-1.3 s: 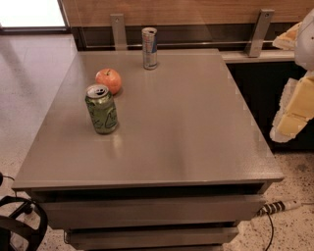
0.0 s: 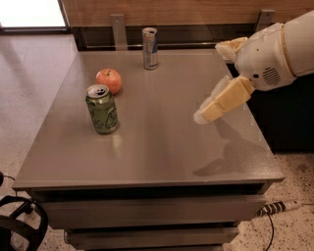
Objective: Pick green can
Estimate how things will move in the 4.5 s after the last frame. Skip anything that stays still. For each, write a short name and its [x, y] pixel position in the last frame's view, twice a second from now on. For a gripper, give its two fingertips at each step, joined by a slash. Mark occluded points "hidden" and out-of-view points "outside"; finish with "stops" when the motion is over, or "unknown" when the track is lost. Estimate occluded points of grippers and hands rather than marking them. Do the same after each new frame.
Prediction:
robot gripper: [197, 119]/[217, 47] [181, 116]/[205, 46] [165, 113]/[193, 46] [148, 113]/[177, 51] [132, 119]/[156, 65] [123, 124]/[146, 72] [113, 128]/[134, 75] [102, 132]/[123, 76] [95, 126]/[112, 81] [90, 117]/[101, 87]

